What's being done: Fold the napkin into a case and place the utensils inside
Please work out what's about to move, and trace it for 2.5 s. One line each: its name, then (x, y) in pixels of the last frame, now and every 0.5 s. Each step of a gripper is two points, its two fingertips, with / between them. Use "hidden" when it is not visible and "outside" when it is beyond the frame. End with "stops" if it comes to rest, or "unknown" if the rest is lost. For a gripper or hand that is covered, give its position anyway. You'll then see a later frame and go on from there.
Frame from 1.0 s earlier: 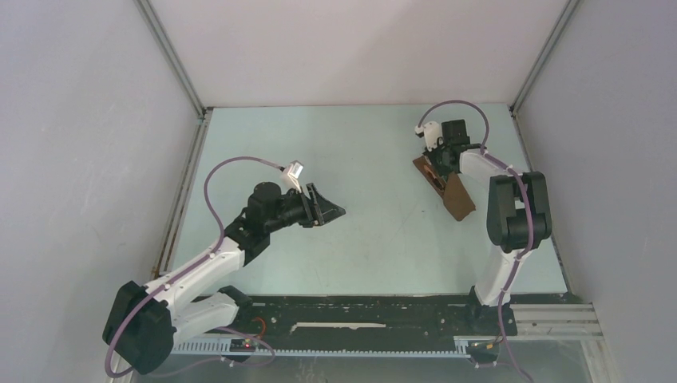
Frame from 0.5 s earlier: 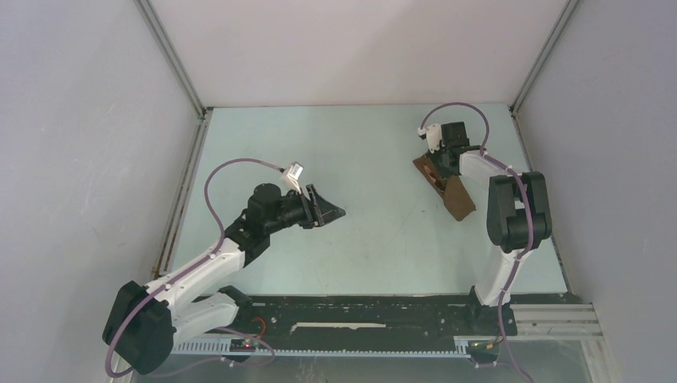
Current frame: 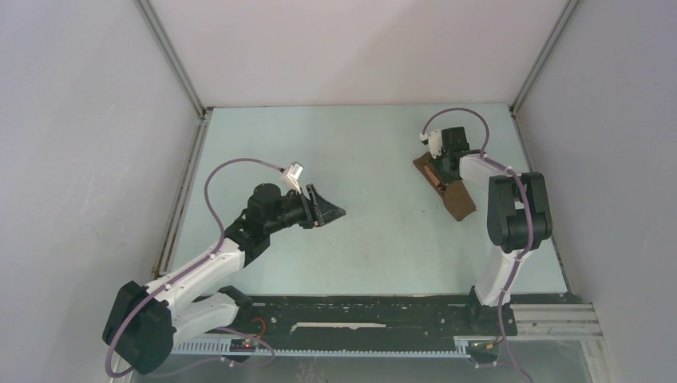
robot's left gripper: (335, 212)/(344, 211) (335, 211)/(344, 210) (335, 212)/(344, 211) (334, 211)/(343, 209) (331, 212)/(340, 210) (313, 184)/(324, 184)
robot's right gripper: (448, 178)/(448, 178) (447, 180)/(451, 177) (440, 168)/(449, 163) (439, 154)/(439, 154) (433, 150)/(436, 149) (432, 143)/(465, 131)

